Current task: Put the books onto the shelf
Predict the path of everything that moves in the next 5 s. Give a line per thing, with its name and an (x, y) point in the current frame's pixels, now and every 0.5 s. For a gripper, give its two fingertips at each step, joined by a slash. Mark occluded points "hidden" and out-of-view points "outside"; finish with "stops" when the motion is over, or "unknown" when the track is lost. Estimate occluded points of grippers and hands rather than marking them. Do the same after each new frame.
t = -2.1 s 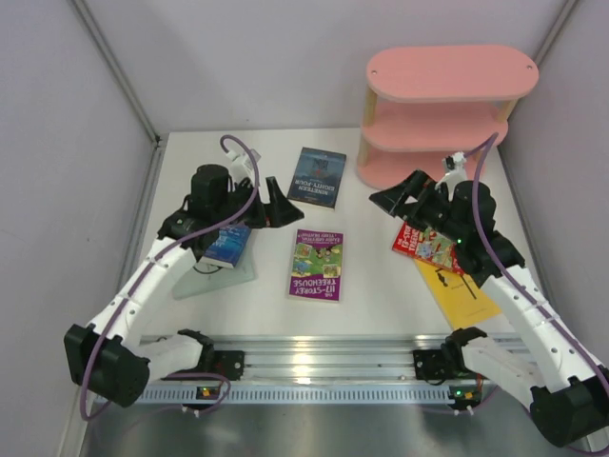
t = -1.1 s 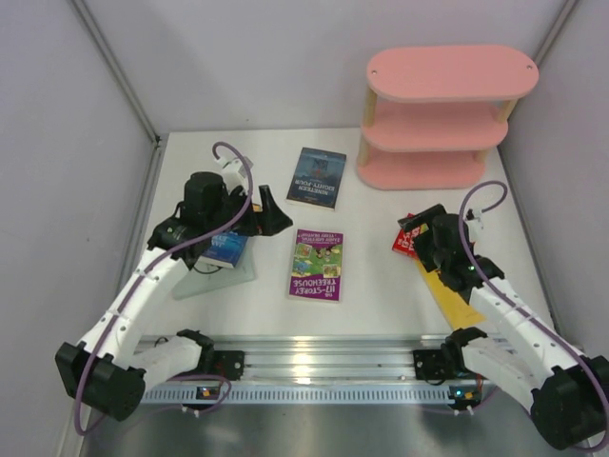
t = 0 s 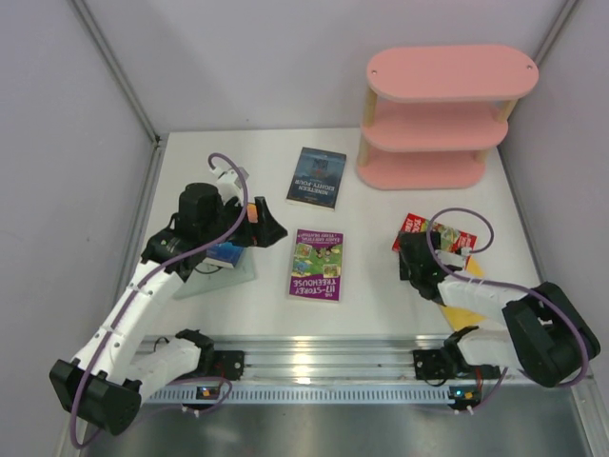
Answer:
red Treehouse book: (435, 243) (433, 238) (420, 230) (396, 236) (388, 245) (383, 248) (381, 247) (384, 247) (386, 249) (393, 228) (421, 156)
robot's left gripper: (259, 229)/(285, 231) (259, 229)/(285, 230) (259, 229)/(285, 230) (280, 254)/(302, 248) (323, 245)/(344, 244) (348, 231)/(360, 231) (360, 238)/(364, 239) (364, 239)/(365, 239) (366, 242)/(368, 242) (361, 226)/(372, 222) (309, 157)/(327, 157)
robot's right gripper: (402, 233)/(403, 257) (408, 245)/(408, 252) (411, 241)/(412, 244) (397, 258)/(399, 261) (394, 265)/(396, 267) (392, 269)/(394, 271) (391, 269)/(393, 271) (391, 259)/(399, 266) (394, 258)/(398, 262) (397, 246)/(398, 248) (433, 149)/(435, 151)

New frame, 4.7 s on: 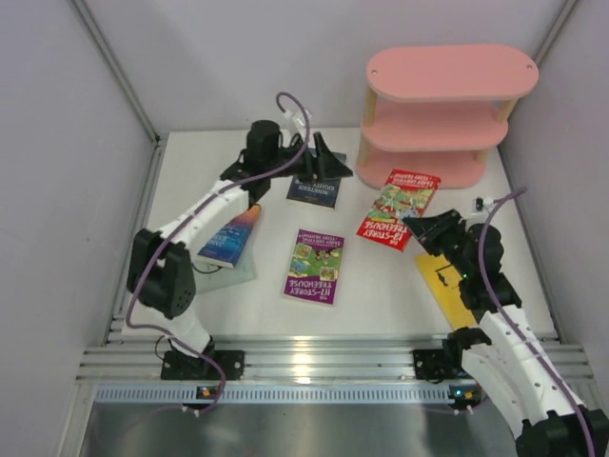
red Treehouse book: (400, 209) (440, 110) (471, 34) (464, 56) (460, 62) stops
robot's left gripper: (340, 177)/(353, 173) (294, 183)/(316, 183) (286, 206)/(310, 205) (284, 210)/(308, 208) (283, 214)/(307, 211) (282, 213)/(306, 210) (282, 215)/(307, 212) (282, 215)/(307, 212) (283, 215)/(307, 212) (271, 210)/(299, 209) (274, 236)/(300, 236)
robot's right gripper: (406, 219)/(408, 221) (467, 71)/(468, 75) (461, 46)/(462, 50) (455, 59)/(459, 78) (447, 66)/(453, 82) (443, 71)/(450, 85) (463, 76)/(469, 88) (467, 80)/(472, 89) (468, 78)/(472, 87) (463, 74)/(470, 86) (402, 155)/(419, 165)

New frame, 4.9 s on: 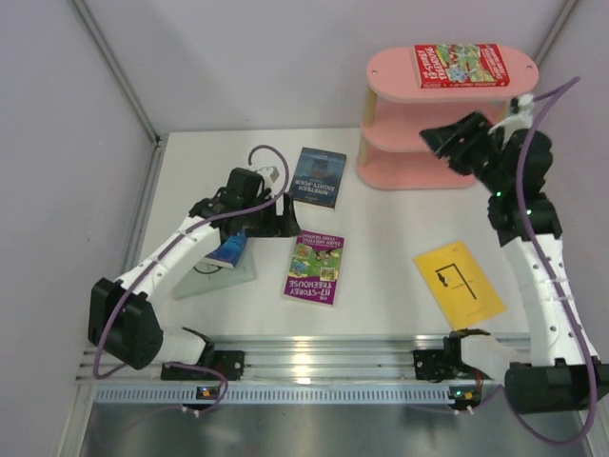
purple Treehouse book: (314, 268) (318, 267) (322, 266) (326, 265) (329, 263) (387, 143) (449, 32) (471, 31) (466, 44) (462, 51) (461, 55)
robot's left gripper: (273, 233)/(300, 232) (285, 266)/(301, 264) (302, 263)/(304, 262) (306, 264)/(308, 263) (304, 267)/(311, 263) (287, 182)/(311, 177) (277, 210)/(302, 205) (279, 216)/(304, 212) (279, 217)/(304, 212) (278, 226)/(302, 221) (278, 223)/(302, 219)
robot's right gripper: (421, 132)/(437, 144) (343, 258)/(361, 264) (332, 264)/(351, 270) (333, 262)/(344, 268) (339, 265)/(342, 267) (371, 180)/(374, 182) (463, 23)/(465, 29) (472, 36)/(472, 44) (472, 43)/(472, 57) (469, 43)/(472, 64) (459, 65)/(461, 77)

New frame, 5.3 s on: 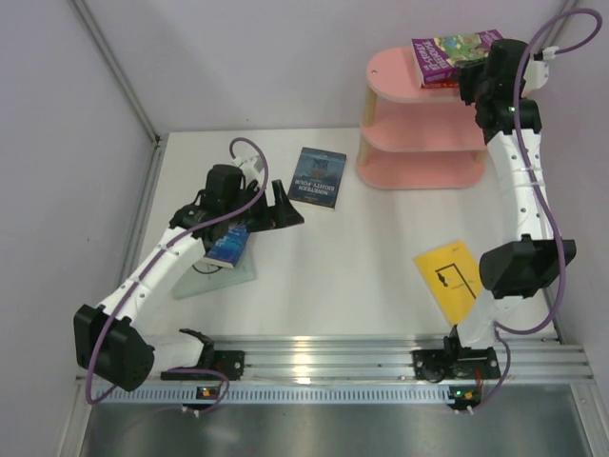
robot's left gripper: (278, 223)/(303, 219) (279, 223)/(303, 219) (279, 224)/(303, 219) (278, 223)/(302, 219) (277, 224)/(302, 221) (278, 225)/(303, 221) (278, 225)/(303, 221) (278, 225)/(303, 221) (278, 224)/(302, 221) (275, 222)/(300, 220) (319, 121)/(321, 121)
robot's right gripper: (460, 66)/(461, 74) (464, 70)/(464, 78) (464, 66)/(464, 79) (458, 69)/(463, 87) (466, 73)/(471, 90) (469, 78)/(472, 87) (467, 78)/(468, 86) (472, 76)/(472, 85) (460, 72)/(462, 89) (471, 68)/(478, 80) (463, 73)/(472, 81)

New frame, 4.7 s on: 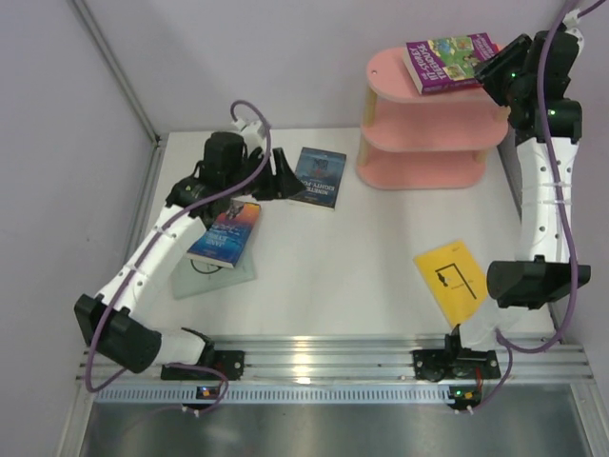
robot's left gripper: (288, 187)/(305, 186) (325, 113)/(326, 113) (303, 164)/(318, 163) (293, 185)/(314, 185) stops
robot's right gripper: (476, 68)/(486, 78) (439, 85)/(450, 92) (404, 91)/(428, 87) (399, 73)/(424, 61) (404, 78)/(427, 67) (415, 75)/(432, 67) (417, 71)/(432, 64) stops

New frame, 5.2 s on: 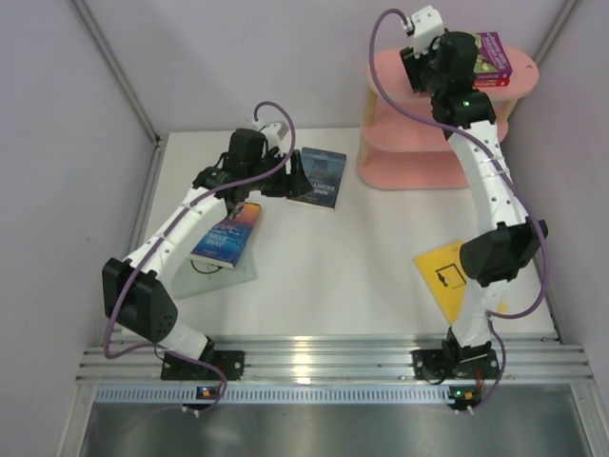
robot's left gripper: (291, 188)/(312, 188) (290, 186)/(313, 186) (267, 171)/(289, 166) (268, 169)/(288, 162) (271, 186)/(290, 179) (271, 193)/(290, 186) stops
robot's right gripper: (416, 68)/(434, 58) (399, 68)/(437, 48) (415, 85)/(454, 84) (385, 137)/(392, 137) (400, 40)/(400, 40) (399, 50)/(400, 50) (394, 59)/(395, 59) (395, 65)/(395, 65) (401, 66)/(401, 66) (404, 66)/(404, 66) (409, 65)/(409, 65)

